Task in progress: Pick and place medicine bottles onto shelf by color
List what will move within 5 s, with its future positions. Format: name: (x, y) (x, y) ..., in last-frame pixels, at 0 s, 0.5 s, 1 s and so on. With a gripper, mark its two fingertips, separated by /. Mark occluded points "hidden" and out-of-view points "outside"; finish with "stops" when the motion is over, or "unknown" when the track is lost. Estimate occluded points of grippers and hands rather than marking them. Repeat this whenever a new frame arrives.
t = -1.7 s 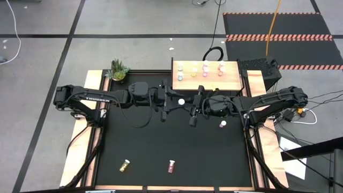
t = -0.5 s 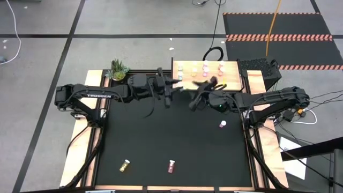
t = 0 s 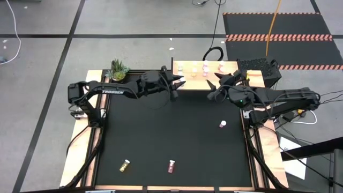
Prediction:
robot's left gripper: (184, 78)/(186, 82) (179, 74)/(181, 78) (182, 80)/(184, 84) (181, 78)/(183, 82) (181, 77)/(183, 83) (172, 74)/(176, 83) (146, 97)/(149, 106) (117, 136)/(122, 142) (119, 159)/(126, 163) (121, 163)/(127, 168) (122, 164)/(124, 166)
robot's right gripper: (207, 80)/(214, 74) (209, 83)/(215, 77) (210, 82)/(216, 76) (210, 82)/(217, 76) (210, 82)/(216, 76) (205, 88)/(211, 81) (186, 107)/(189, 102) (179, 119)/(184, 115) (202, 121)/(206, 117) (201, 129)/(205, 126) (202, 128)/(205, 126)

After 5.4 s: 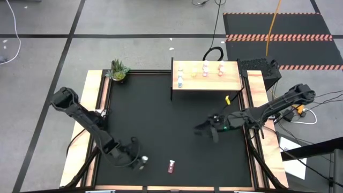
yellow medicine bottle: (143, 162) (168, 139) (174, 127) (175, 124) (176, 122) (186, 103) (193, 87) (193, 82) stops
robot's left gripper: (141, 163)/(143, 165) (170, 138)/(170, 143) (176, 125)/(176, 130) (176, 123)/(176, 128) (177, 122)/(177, 126) (174, 110)/(175, 121) (165, 96)/(168, 108) (162, 95)/(165, 107) (162, 95)/(165, 107) (161, 92)/(165, 104) (165, 102)/(170, 112)
robot's right gripper: (195, 132)/(195, 128) (178, 142)/(176, 131) (175, 132)/(175, 121) (174, 128)/(174, 119) (174, 124)/(174, 119) (180, 109)/(181, 105) (193, 80)/(196, 77) (190, 79)/(192, 76) (190, 78)/(193, 75) (191, 80)/(194, 76) (196, 76)/(201, 71)

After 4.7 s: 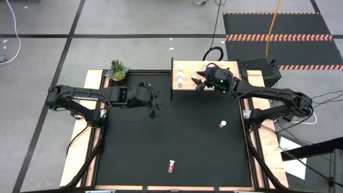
robot's left gripper: (160, 93)/(165, 104) (171, 114)/(177, 123) (168, 157)/(176, 163) (163, 162)/(173, 167) (166, 165)/(176, 169) (169, 166)/(176, 169) (179, 150)/(185, 155) (181, 134)/(185, 141) (184, 124)/(187, 128) (182, 118)/(185, 122) (167, 83)/(170, 87)
robot's right gripper: (191, 78)/(196, 73) (197, 80)/(200, 75) (196, 110)/(196, 105) (198, 118)/(198, 112) (199, 120)/(200, 115) (209, 117)/(212, 112) (223, 123)/(225, 115) (221, 127)/(224, 118) (221, 126)/(222, 121) (221, 126)/(222, 123) (212, 112)/(214, 109)

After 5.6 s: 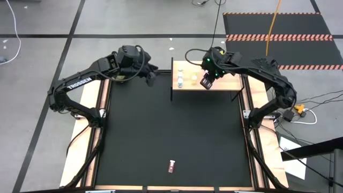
robot's left gripper: (159, 69)/(162, 73) (155, 64)/(159, 68) (154, 61)/(157, 65) (153, 60)/(156, 64) (151, 57)/(155, 62) (150, 54)/(154, 60) (162, 73)/(165, 81) (165, 115)/(170, 120) (166, 159)/(172, 163) (166, 166)/(172, 169) (166, 166)/(172, 168)
robot's right gripper: (205, 78)/(207, 75) (202, 77)/(205, 74) (204, 77)/(207, 74) (204, 78)/(207, 75) (204, 80)/(207, 77) (203, 78)/(207, 74) (208, 81)/(213, 76) (192, 120)/(193, 114) (195, 132)/(198, 128) (198, 140)/(200, 136) (199, 142)/(201, 138)

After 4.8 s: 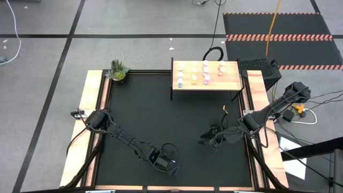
robot's left gripper: (168, 167)/(175, 171) (166, 166)/(169, 167) (172, 161)/(174, 164) (183, 139)/(185, 142) (197, 119)/(197, 124) (197, 116)/(196, 121) (196, 120)/(195, 124) (194, 119)/(193, 123) (194, 118)/(193, 122) (194, 118)/(193, 122) (196, 110)/(195, 118)
robot's right gripper: (199, 142)/(200, 138) (199, 143)/(200, 138) (197, 139)/(199, 135) (204, 127)/(205, 122) (213, 119)/(211, 110) (205, 118)/(204, 108) (201, 120)/(199, 109) (194, 122)/(192, 112) (198, 121)/(195, 113) (197, 118)/(195, 111) (196, 115)/(195, 110)

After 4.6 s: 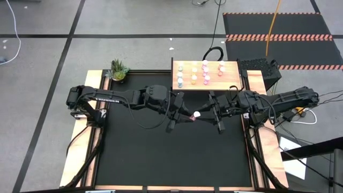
red medicine bottle: (195, 116) (195, 110) (214, 87) (221, 82) (222, 80) stops
robot's left gripper: (194, 118)/(193, 122) (196, 108)/(195, 117) (186, 93)/(187, 107) (176, 70)/(179, 81) (170, 63)/(175, 72) (168, 59)/(172, 68) (164, 57)/(169, 65) (139, 45)/(145, 53) (133, 59)/(133, 60) (124, 74)/(124, 74) (134, 97)/(134, 97)
robot's right gripper: (197, 117)/(195, 112) (196, 111)/(195, 107) (212, 85)/(214, 82) (218, 80)/(222, 77) (218, 79)/(222, 77) (218, 78)/(221, 76) (219, 77)/(223, 75) (220, 73)/(226, 69) (196, 99)/(196, 98) (222, 102)/(222, 102) (218, 109)/(218, 109)

